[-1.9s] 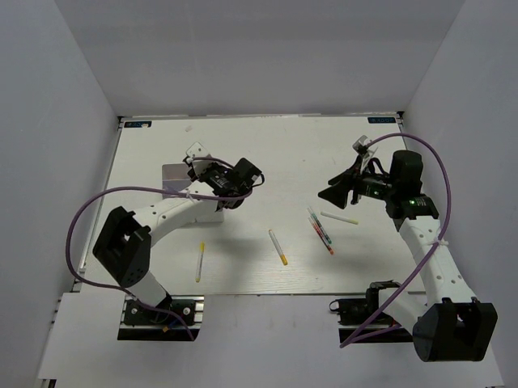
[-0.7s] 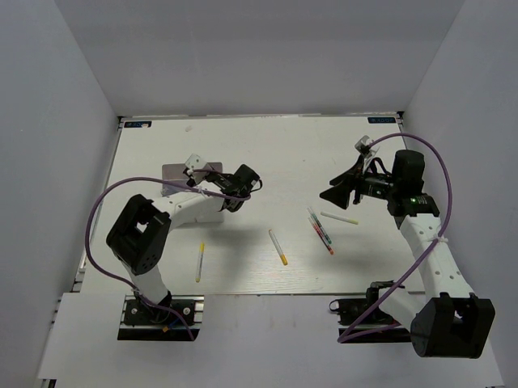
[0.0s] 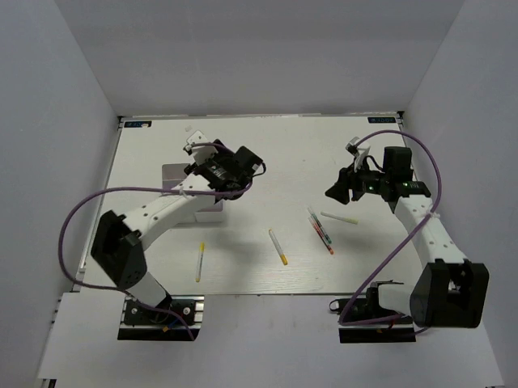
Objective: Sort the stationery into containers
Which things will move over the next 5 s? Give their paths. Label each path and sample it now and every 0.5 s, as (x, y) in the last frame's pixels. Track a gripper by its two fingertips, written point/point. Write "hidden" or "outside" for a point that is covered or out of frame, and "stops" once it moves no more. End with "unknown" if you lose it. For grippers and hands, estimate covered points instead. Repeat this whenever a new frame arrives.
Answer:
white marker with pale yellow tip: (339, 218) (339, 218) (339, 218) (339, 219) (311, 190) (236, 164) (190, 182) (175, 194) hidden hidden hidden
robot's left gripper: (200, 175)/(217, 159) (207, 188)/(235, 190) (210, 203)/(235, 212) (204, 200)/(229, 210) (197, 199)/(220, 215) (207, 207)/(224, 233) (214, 215)/(226, 246) (216, 215)/(228, 247) (216, 215)/(228, 247) (215, 213)/(228, 243) (235, 214)/(235, 214)
robot's right gripper: (325, 192)/(335, 185) (333, 203)/(343, 190) (327, 220)/(332, 206) (330, 221)/(331, 217) (308, 186)/(309, 186) (213, 171)/(213, 170) (178, 181)/(178, 180) (162, 194)/(162, 193) (167, 200)/(166, 198) (172, 201)/(169, 190) (242, 128)/(242, 128)

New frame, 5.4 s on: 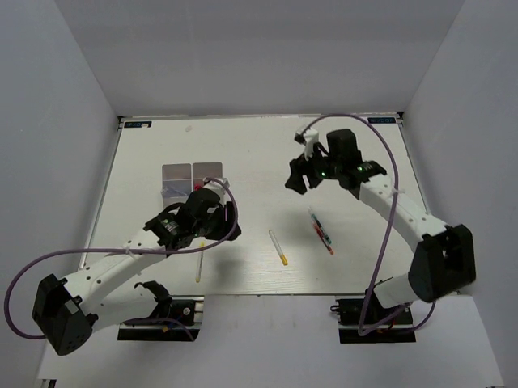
white marker with yellow cap: (200, 261) (200, 261) (200, 261) (202, 261) (210, 251) (201, 221) (177, 196) hidden hidden hidden hidden
robot's left gripper: (224, 229)/(240, 230) (202, 245)/(220, 241) (197, 250)/(212, 246) (199, 254)/(208, 251) (209, 253)/(212, 252) (201, 207)/(203, 206) (165, 195)/(167, 193) (166, 196)/(168, 194) (166, 195)/(168, 193) (159, 203)/(173, 184) (180, 201)/(202, 190)
robot's right gripper: (285, 184)/(297, 173) (297, 193)/(305, 184) (301, 197)/(308, 188) (303, 200)/(310, 191) (307, 200)/(313, 191) (309, 197)/(310, 196) (308, 201)/(308, 201) (308, 201)/(308, 201) (307, 205)/(308, 201) (303, 207)/(306, 199) (277, 222)/(282, 214)

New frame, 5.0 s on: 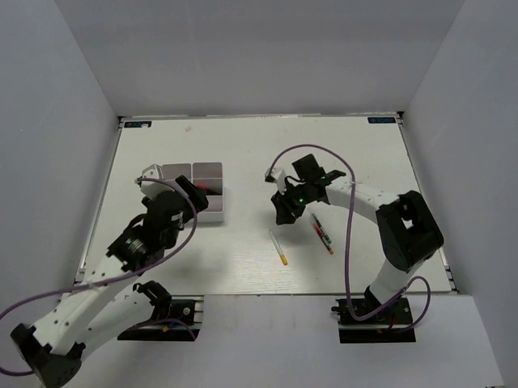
white marker with orange-yellow cap: (278, 247) (278, 247) (283, 246) (282, 239) (255, 211) (208, 175) (188, 184) (178, 190) (175, 197) (176, 204) (177, 210)
robot's left gripper: (180, 201)/(203, 190) (183, 208)/(209, 209) (185, 207)/(211, 210) (184, 206)/(209, 209) (181, 206)/(205, 212) (185, 207)/(206, 223) (191, 211)/(209, 234) (191, 211)/(209, 234) (191, 210)/(209, 233) (190, 209)/(209, 232) (204, 208)/(215, 220)
robot's right gripper: (277, 222)/(282, 214) (266, 236)/(273, 223) (268, 239)/(274, 228) (269, 238)/(270, 236) (236, 204)/(236, 203) (190, 169)/(190, 167) (173, 179)/(173, 178) (162, 182)/(162, 181) (160, 187)/(160, 186) (167, 198)/(166, 187) (221, 158)/(221, 158)

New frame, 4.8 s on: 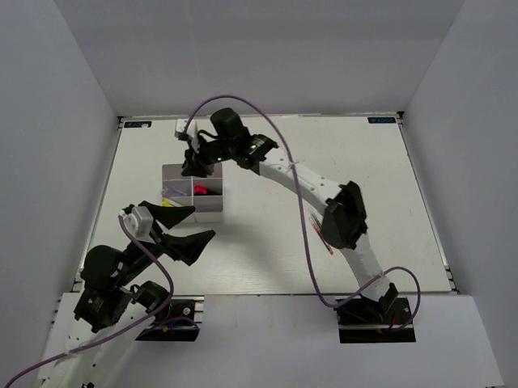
green pen: (320, 226) (320, 226) (320, 226) (320, 225) (323, 218) (279, 175) (219, 187) (202, 192) (197, 195) (203, 209) hidden
robot's left gripper: (195, 206)/(214, 228) (208, 206)/(224, 213) (207, 210)/(225, 218) (207, 210)/(225, 219) (207, 210)/(224, 219) (204, 209)/(220, 219) (199, 211)/(214, 228) (201, 211)/(215, 229) (200, 210)/(215, 228) (206, 207)/(219, 222) (253, 202)/(255, 202)
robot's right gripper: (182, 173)/(183, 168) (290, 180)/(295, 174) (311, 215)/(318, 209) (309, 211)/(316, 206) (311, 209)/(313, 208) (266, 163)/(267, 161) (196, 181)/(196, 179) (180, 179)/(180, 177) (183, 188)/(182, 186) (194, 190)/(192, 185) (290, 152)/(291, 151)

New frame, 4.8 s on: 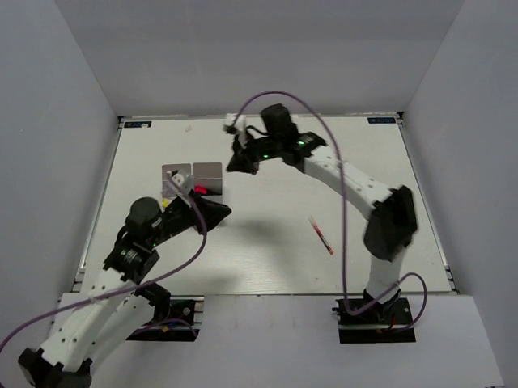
red pen with orange tip: (321, 235) (321, 235) (321, 235) (321, 235) (320, 236) (304, 243) (275, 253) (261, 257) hidden hidden hidden
robot's left gripper: (229, 207)/(231, 209) (281, 208)/(295, 210) (313, 210)/(331, 206) (310, 224)/(321, 222) (313, 226)/(320, 224) (300, 233)/(303, 233) (277, 241)/(279, 242) (257, 220)/(259, 220) (214, 191)/(216, 189) (197, 188)/(199, 186) (196, 186)/(198, 184)
robot's right gripper: (227, 169)/(227, 169) (320, 174)/(333, 170) (354, 164)/(363, 163) (359, 168)/(368, 167) (362, 169)/(371, 168) (363, 169)/(372, 168) (365, 169)/(374, 168) (361, 175)/(370, 173) (358, 177)/(366, 175) stops

